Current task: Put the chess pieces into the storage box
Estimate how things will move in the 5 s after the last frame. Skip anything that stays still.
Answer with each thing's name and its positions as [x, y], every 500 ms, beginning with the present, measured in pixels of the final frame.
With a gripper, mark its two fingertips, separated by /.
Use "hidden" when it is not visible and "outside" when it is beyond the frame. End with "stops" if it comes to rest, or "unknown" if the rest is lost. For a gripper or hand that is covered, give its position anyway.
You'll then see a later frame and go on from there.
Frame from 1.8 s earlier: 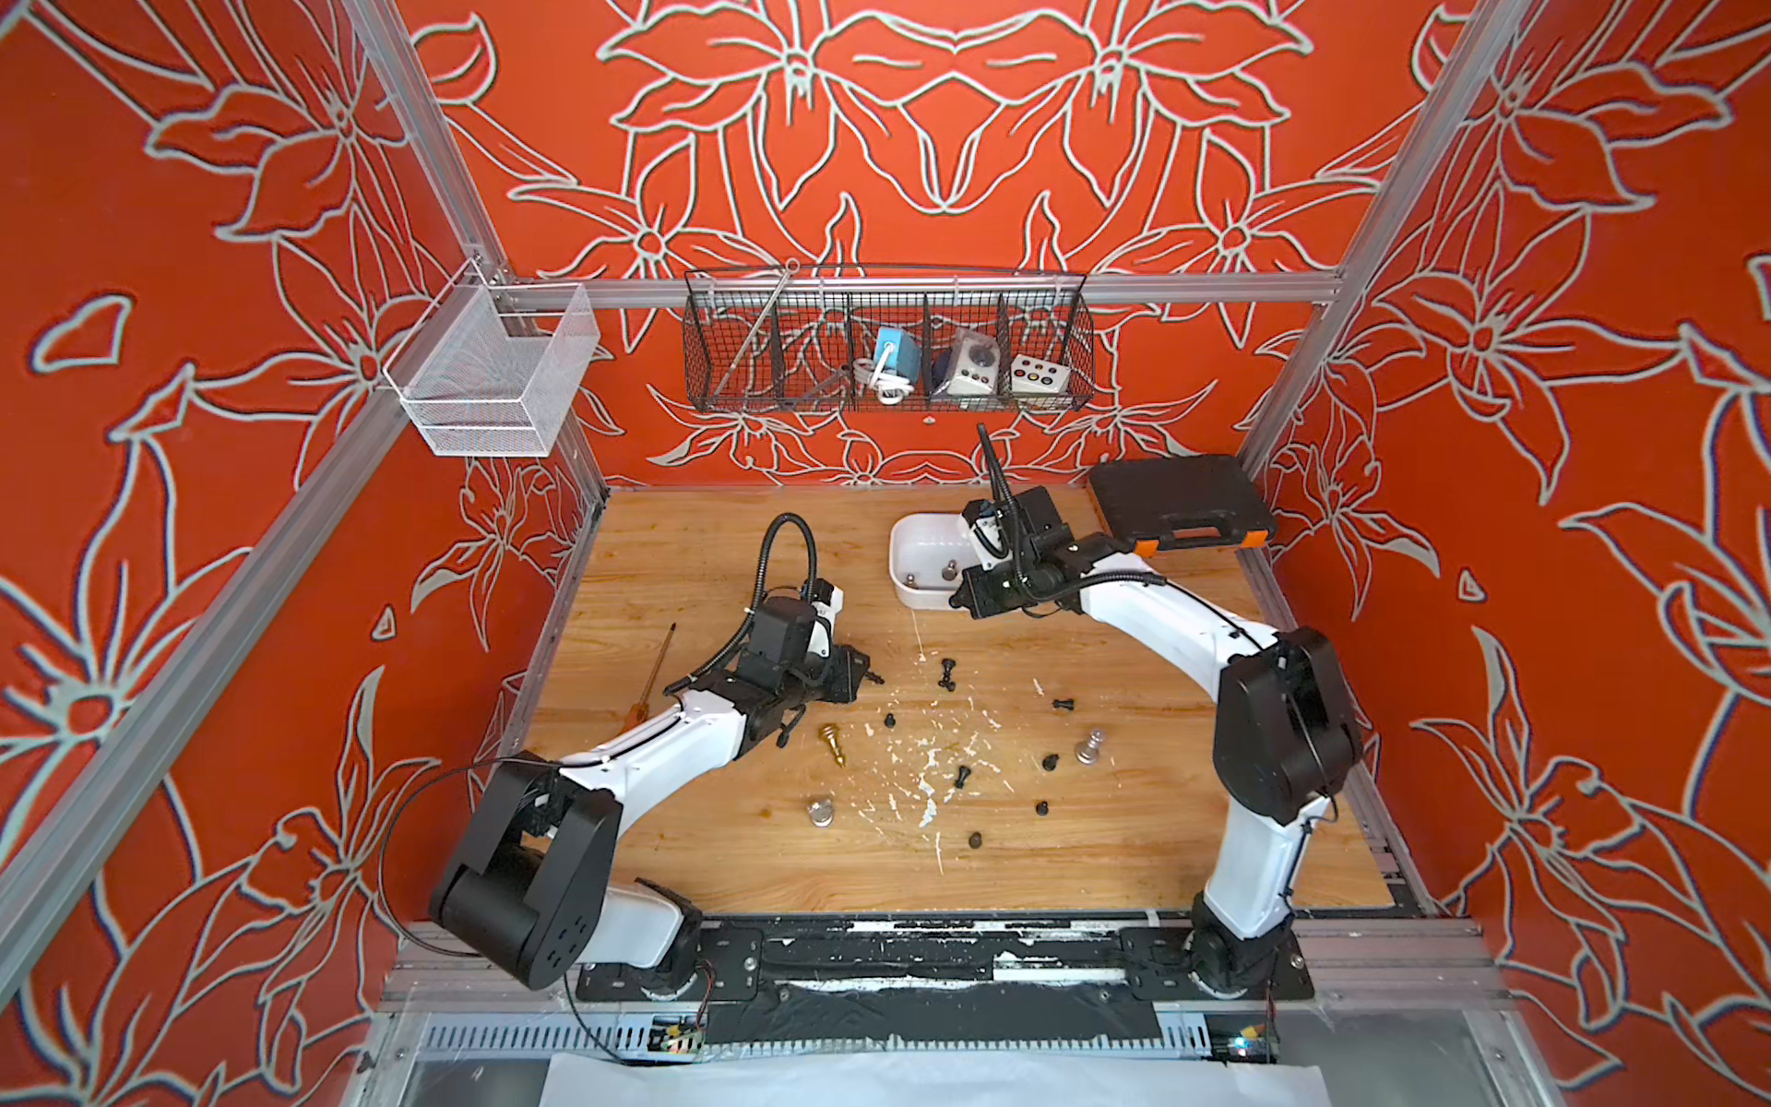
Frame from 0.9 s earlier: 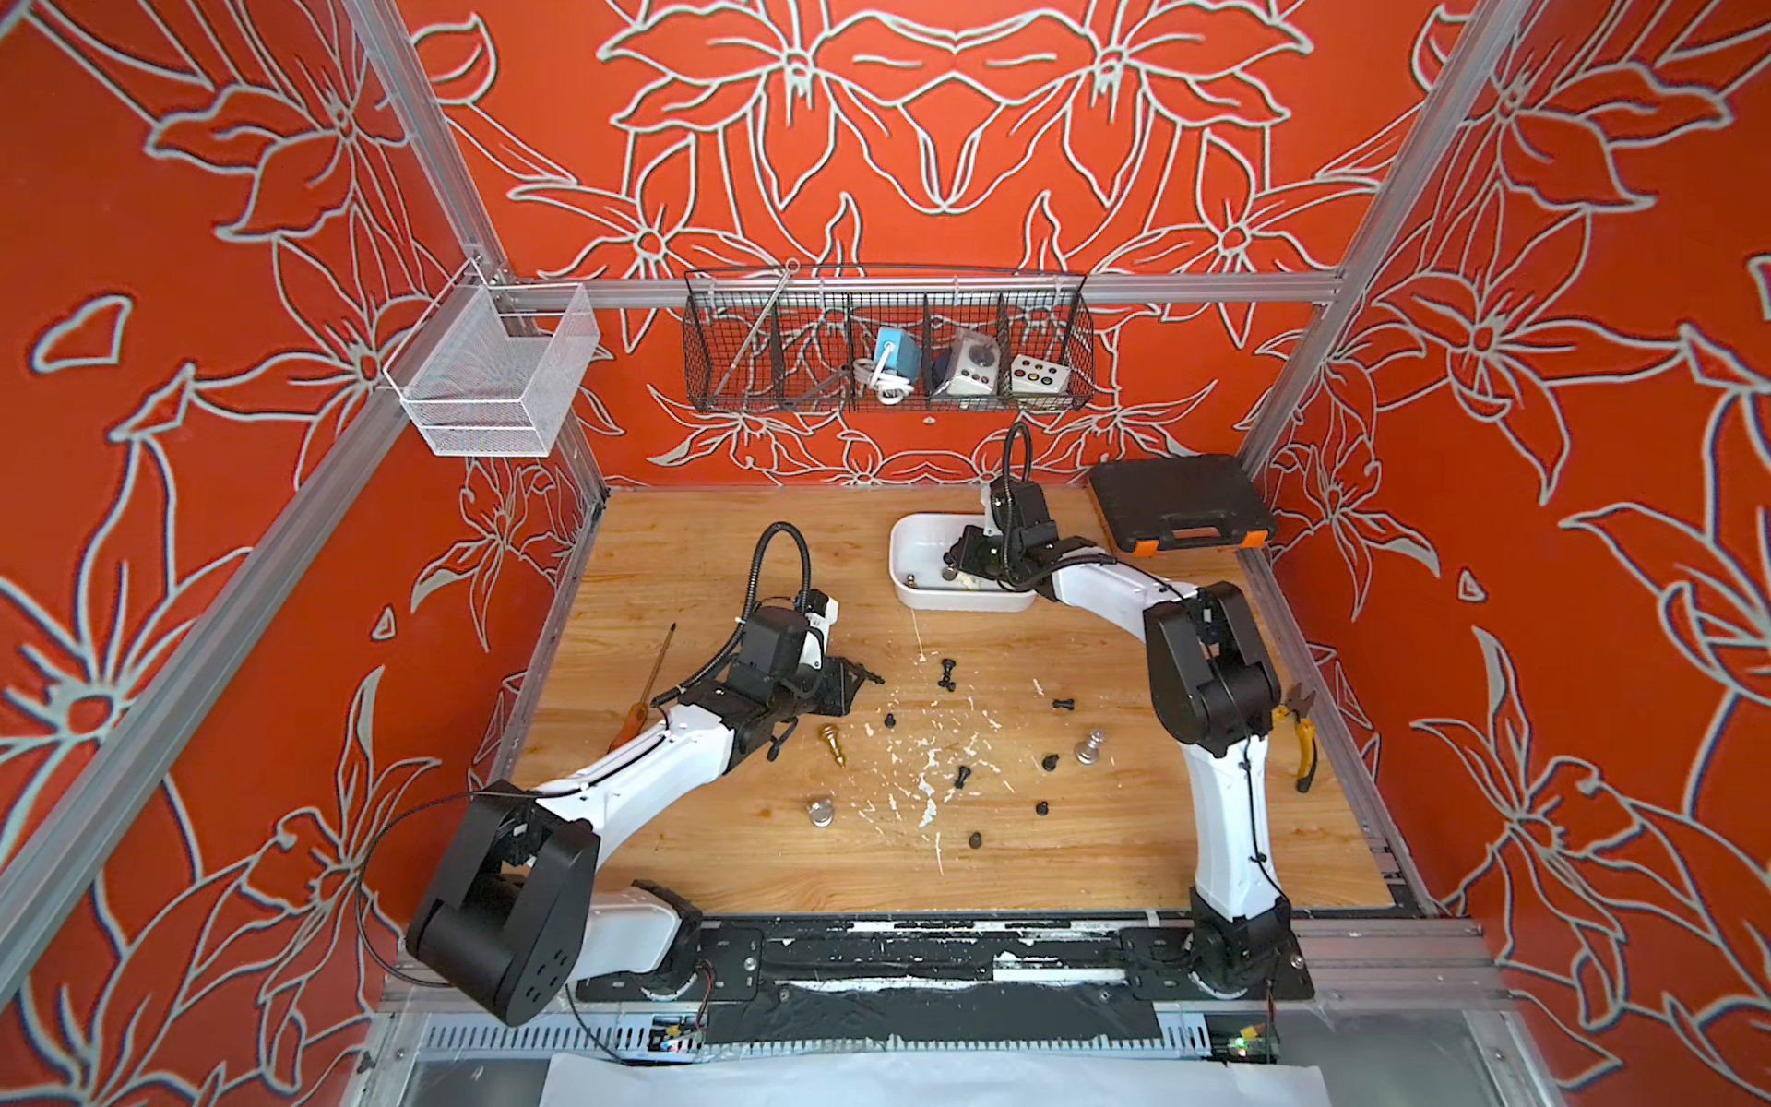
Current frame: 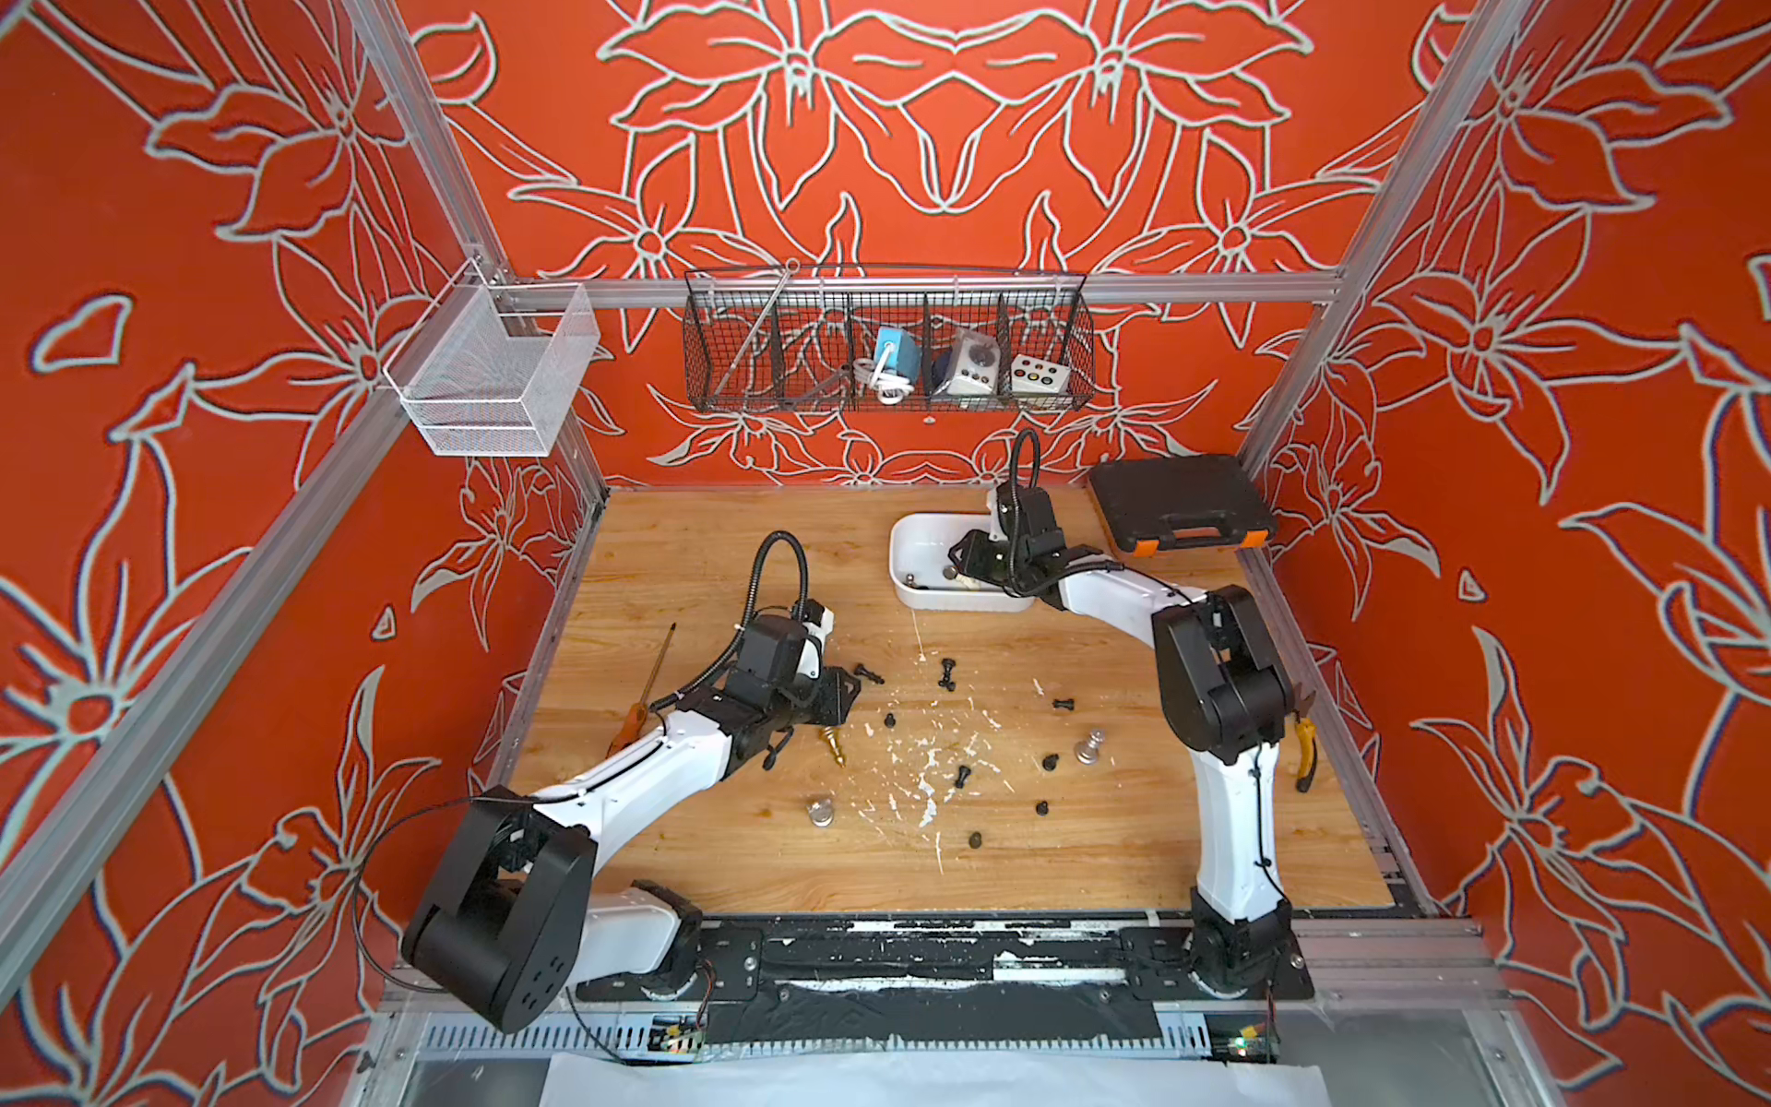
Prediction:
robot's left gripper: [841, 686]/[859, 687] [834, 690]/[858, 690] [845, 686]/[876, 681] [861, 670]/[891, 662] [856, 678]/[883, 669] [862, 670]/[884, 663] [866, 654]/[885, 651] [870, 651]/[882, 650] [879, 651]/[889, 651] stops

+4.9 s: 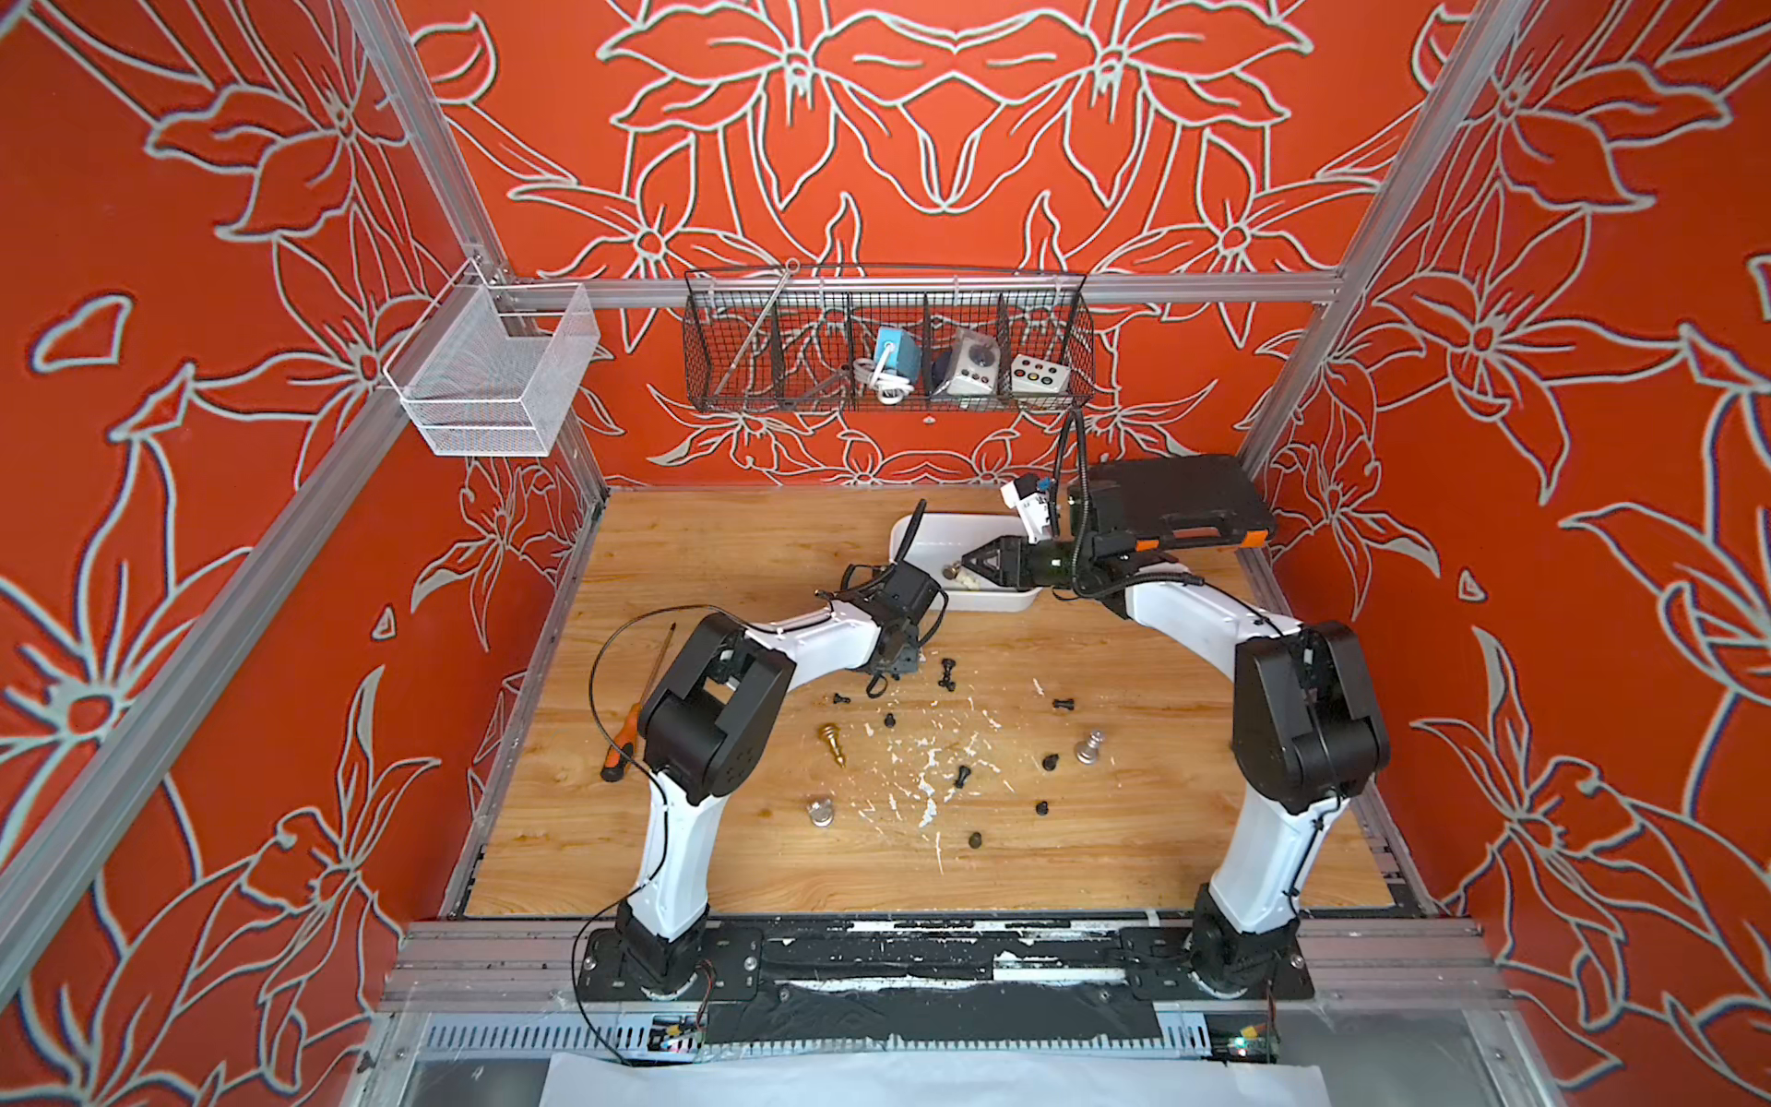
robot's left gripper: [869, 653]/[895, 654] [882, 660]/[900, 660] [904, 654]/[915, 655] [917, 640]/[927, 642] [940, 554]/[951, 556] [918, 546]/[929, 546] [928, 539]/[944, 539] [930, 535]/[947, 534] [924, 511]/[945, 510] [870, 545]/[893, 544] [823, 614]/[849, 612]
robot's right gripper: [964, 560]/[977, 560] [972, 558]/[985, 559] [976, 561]/[989, 562] [981, 559]/[994, 560] [997, 566]/[1010, 566] [1030, 642]/[1047, 642] [1041, 659]/[1060, 659] [1043, 661]/[1061, 661] [1045, 660]/[1064, 660] [1009, 663]/[1029, 660] [969, 659]/[990, 656]

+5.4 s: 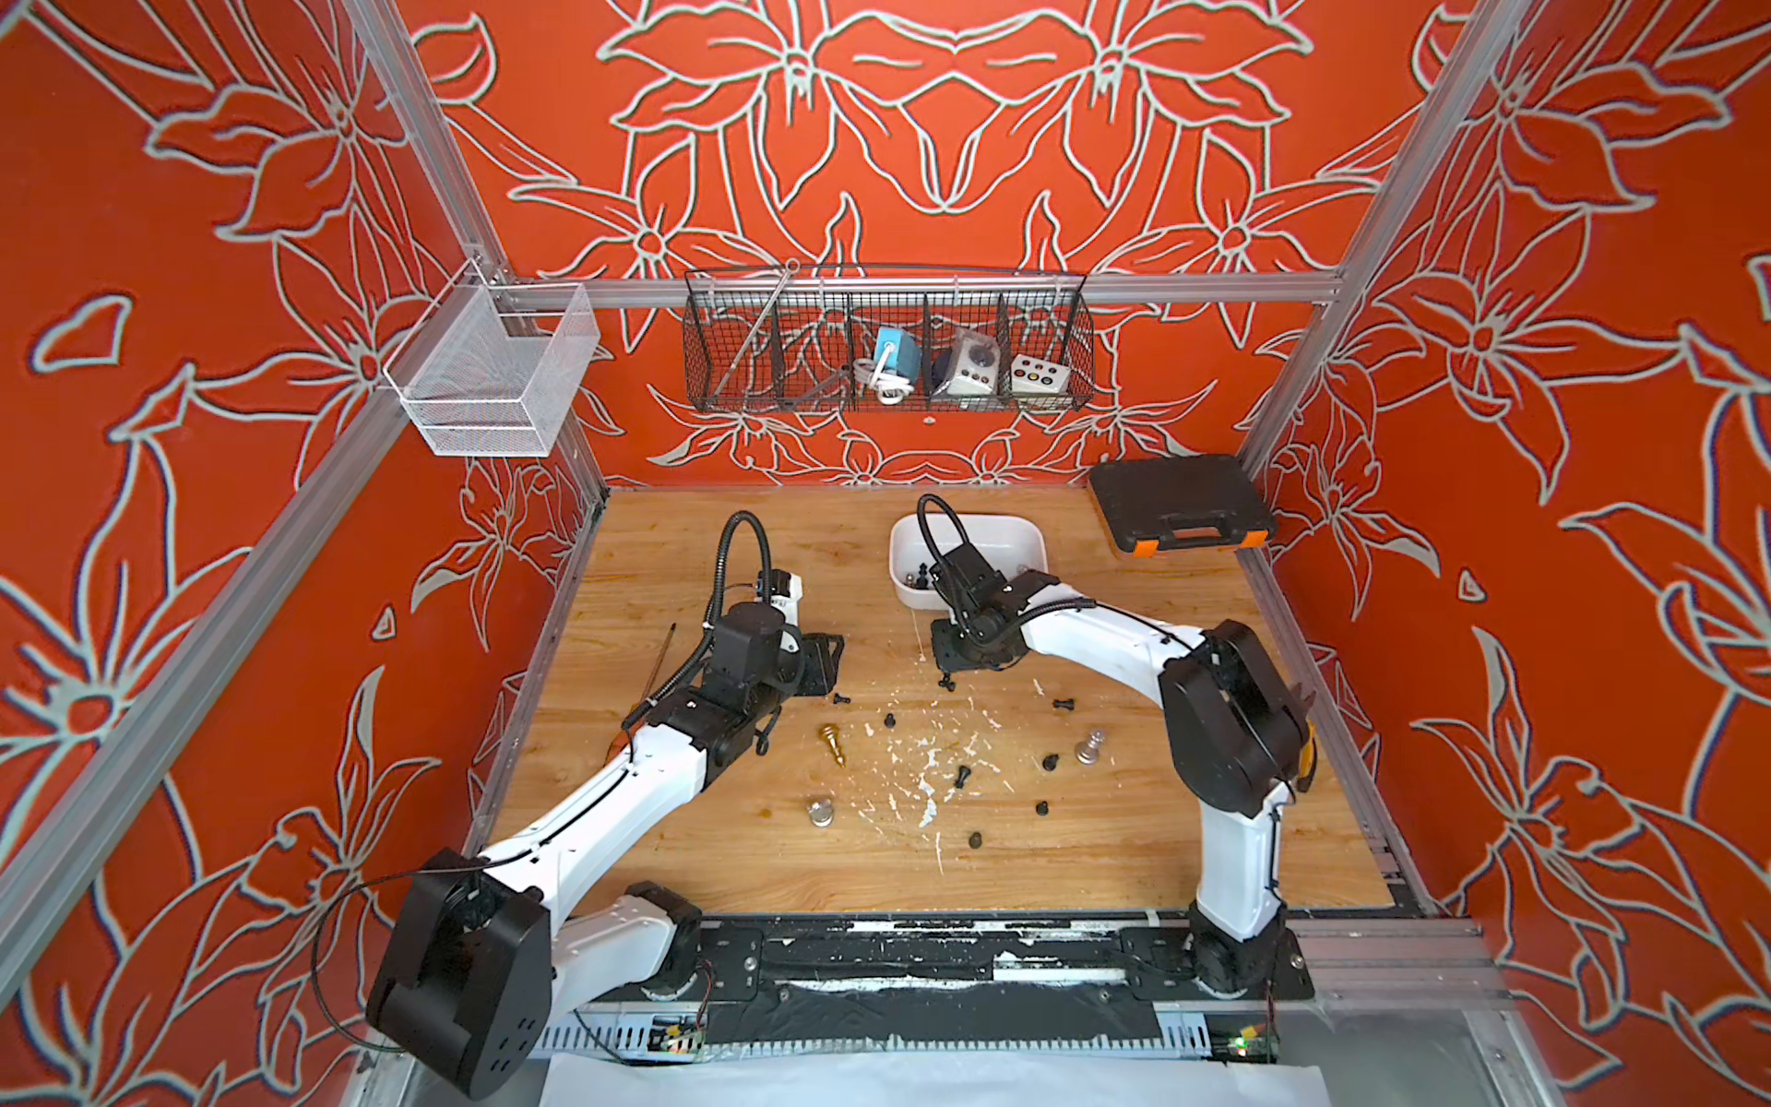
black chess piece: [946, 667] hidden hidden hidden hidden hidden hidden hidden hidden [1002, 548] [988, 548]
robot's right gripper: [941, 658]/[962, 656] [939, 663]/[960, 663] [941, 664]/[959, 665] [942, 662]/[954, 663] [939, 653]/[951, 653] [953, 609]/[965, 609] [999, 544]/[1012, 546] [1021, 523]/[1032, 525] stops

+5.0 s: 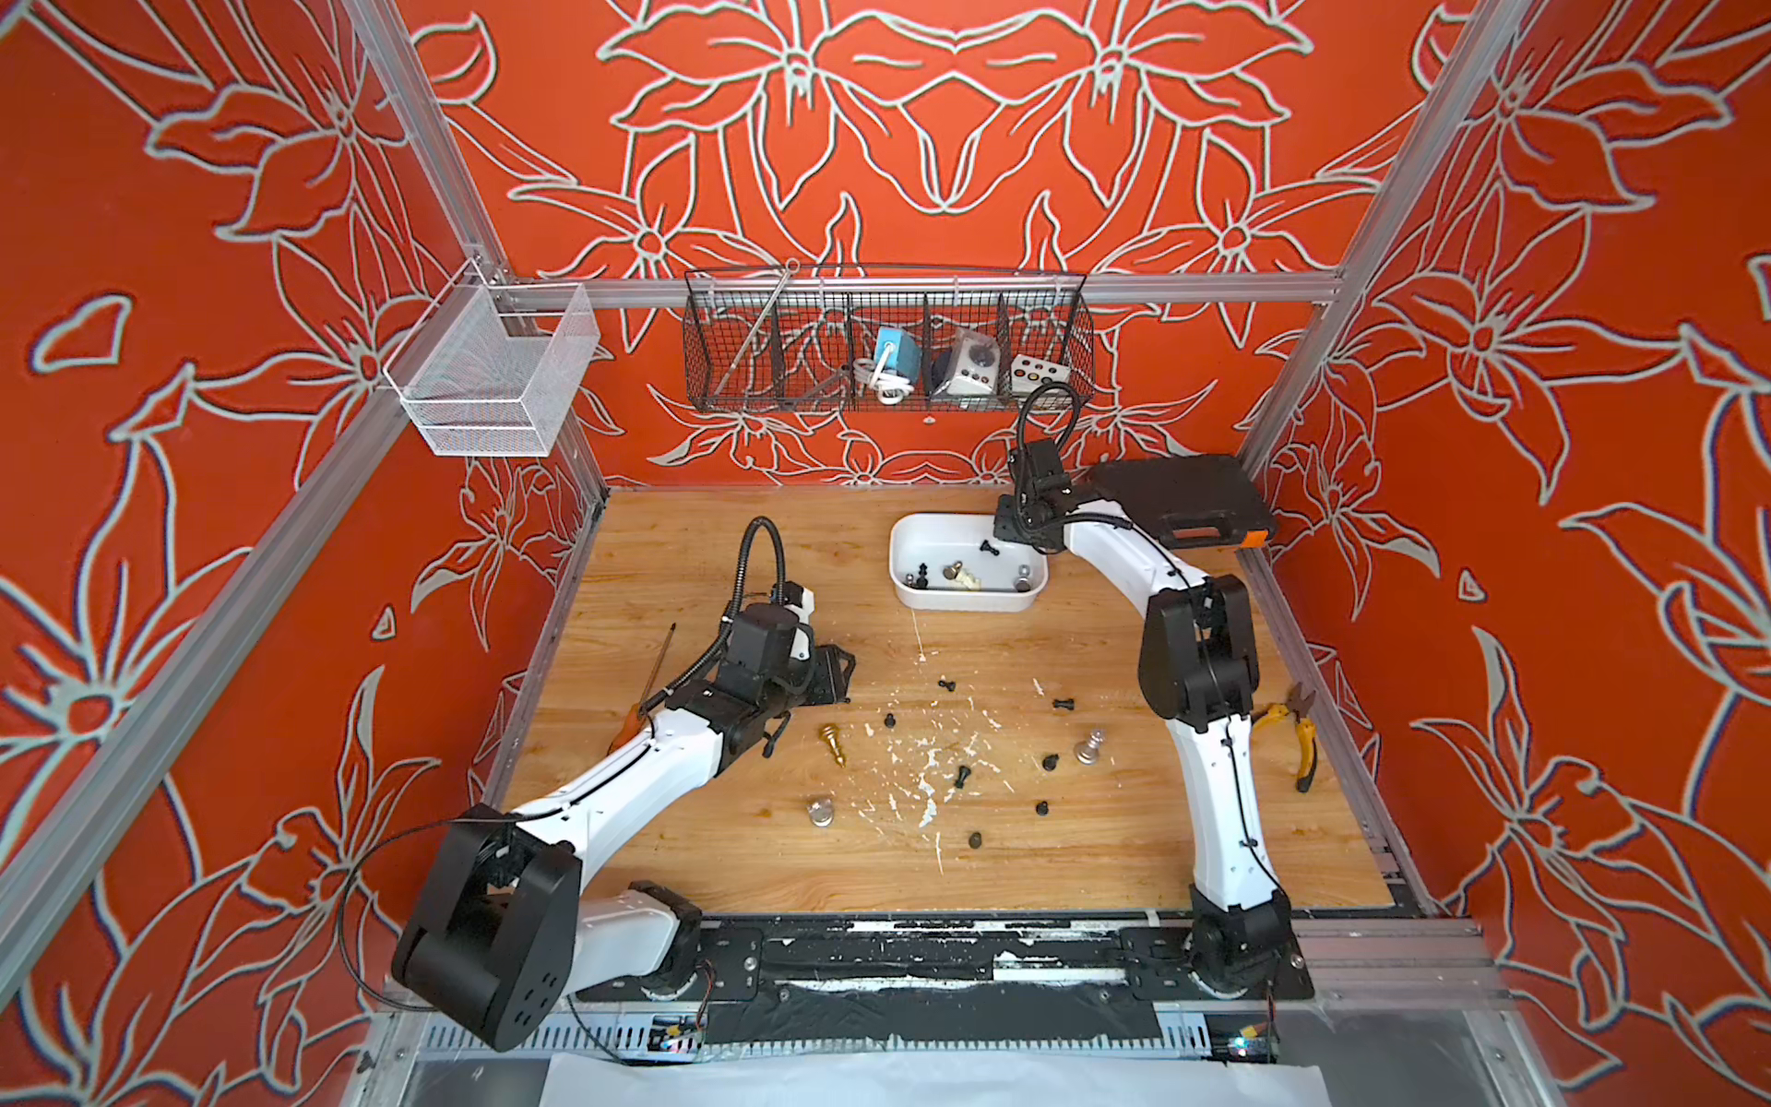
robot's left gripper: [826, 664]/[853, 662] [824, 666]/[852, 663] [808, 690]/[837, 685] [818, 729]/[850, 725] [815, 741]/[847, 735] [818, 747]/[849, 740] [820, 737]/[846, 731] [825, 732]/[843, 728] [826, 709]/[844, 706] [848, 651]/[866, 649] [902, 556]/[920, 555]
robot's right gripper: [1008, 523]/[1028, 526] [1013, 511]/[1034, 514] [1018, 577]/[1040, 578] [1016, 652]/[1037, 652] [1014, 673]/[1034, 671] stops

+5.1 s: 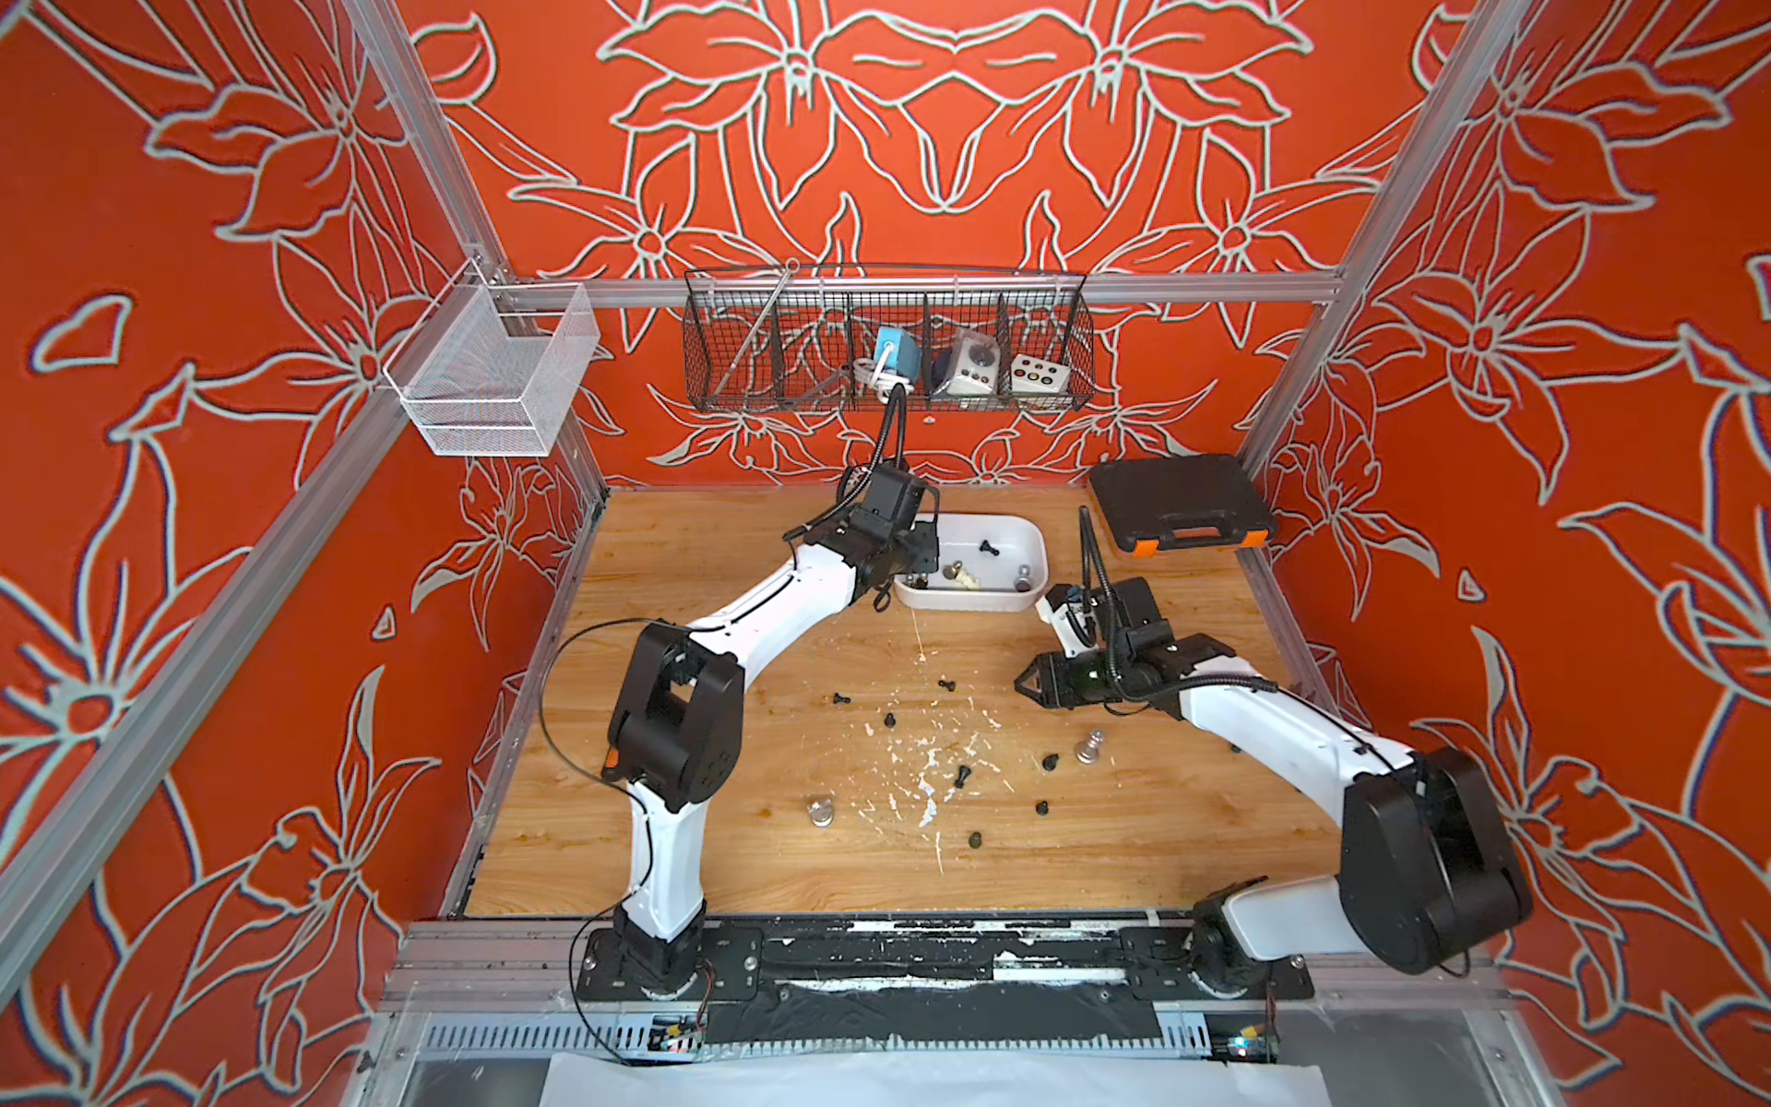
robot's left gripper: [910, 543]/[927, 543] [913, 525]/[929, 524] [922, 528]/[937, 527] [915, 532]/[932, 530] [914, 531]/[936, 529] [915, 538]/[936, 537] [909, 529]/[932, 529] [887, 543]/[911, 544] [855, 609]/[880, 609] [847, 638]/[870, 637] [848, 641]/[872, 640]
robot's right gripper: [1017, 686]/[1037, 684] [1026, 683]/[1047, 681] [1026, 668]/[1048, 667] [1026, 669]/[1048, 667] [1027, 671]/[1049, 669] [1027, 671]/[1049, 670] [1032, 671]/[1054, 670] [1049, 691]/[1071, 689] [1034, 733]/[1054, 729] [1039, 755]/[1059, 751] [1043, 760]/[1063, 755]

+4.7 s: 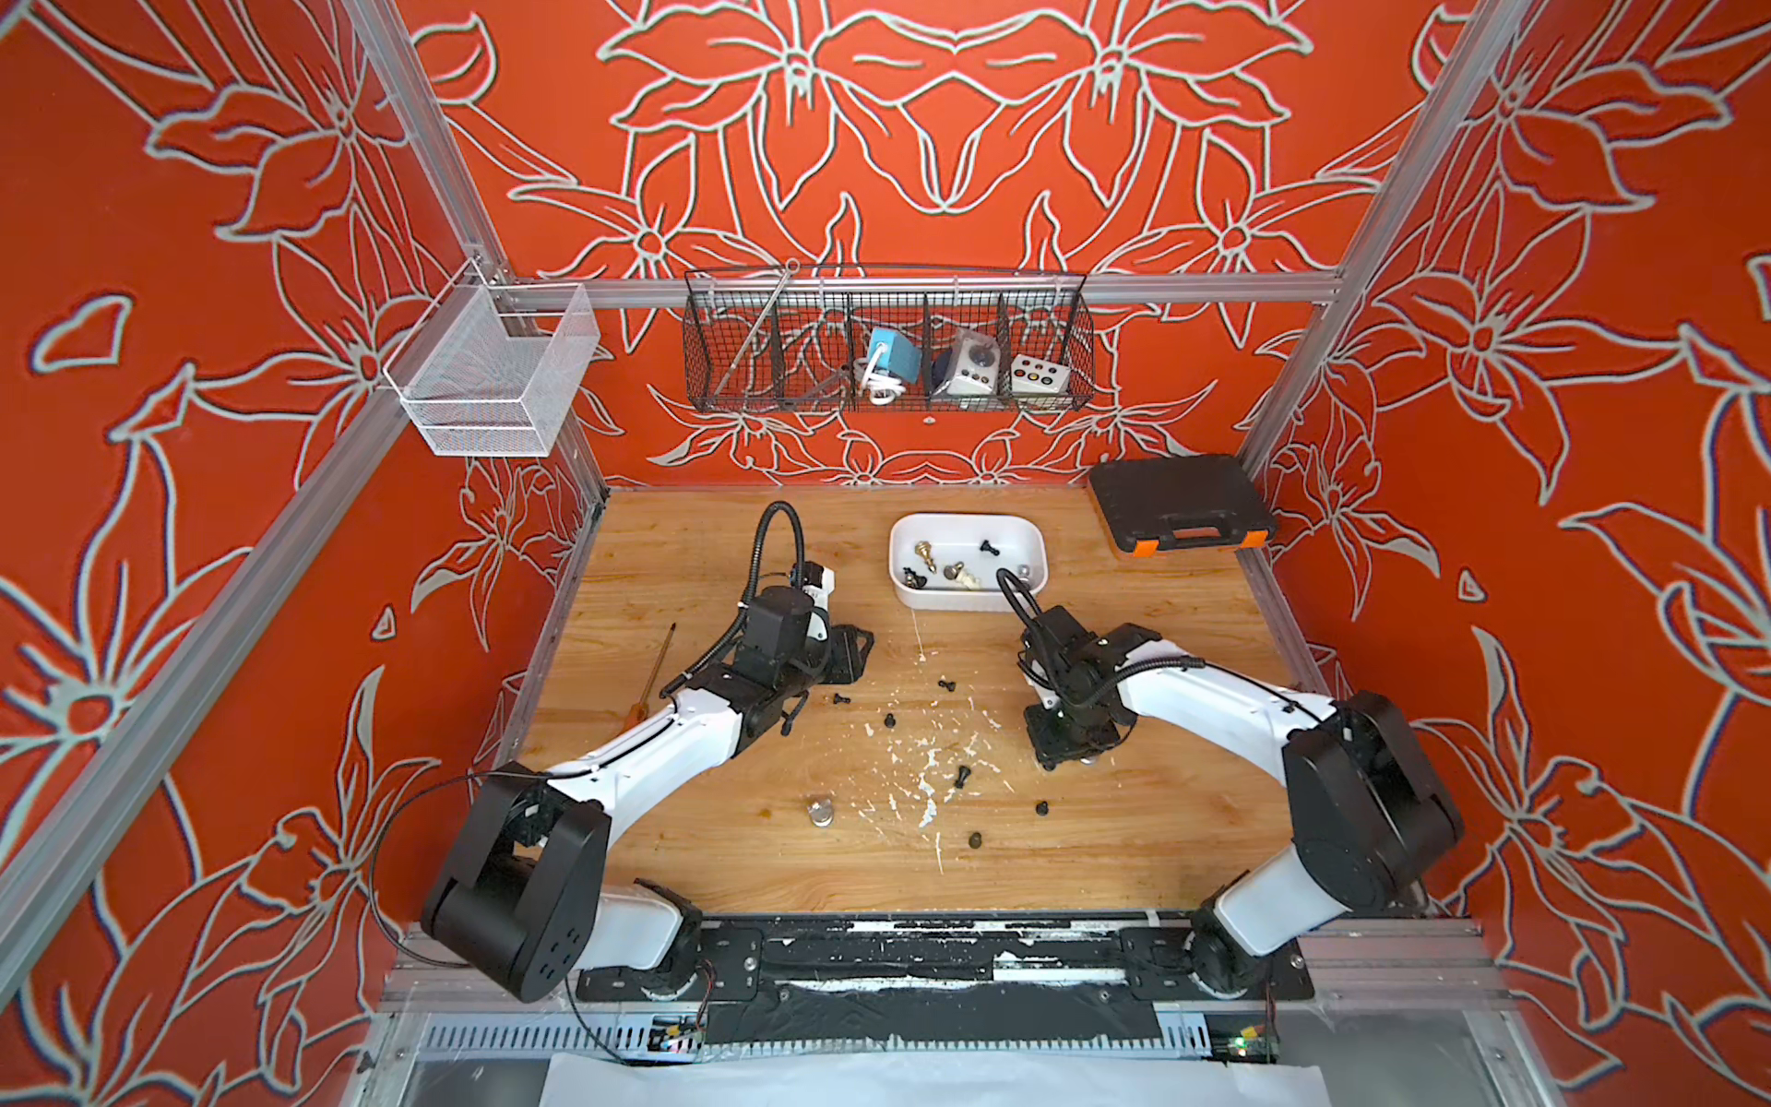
black chess piece: [1049, 761] [1049, 761] [1049, 761] hidden hidden hidden hidden hidden hidden [991, 565] [991, 565]
robot's left gripper: [848, 640]/[872, 639] [848, 642]/[872, 641] [849, 645]/[872, 643] [849, 646]/[872, 645] [847, 646]/[870, 645] [844, 647]/[867, 646] [839, 656]/[863, 656] [835, 665]/[859, 664] [835, 666]/[858, 665] [831, 674]/[855, 673] [853, 690]/[877, 694]
robot's right gripper: [1040, 758]/[1061, 754] [1043, 763]/[1062, 759] [1044, 763]/[1054, 760] [1041, 755]/[1050, 753] [979, 632]/[988, 630] [952, 565]/[960, 564] [960, 554]/[968, 554] [950, 554]/[967, 554] [954, 553]/[971, 554] [963, 545]/[980, 546] [990, 574]/[1008, 575]

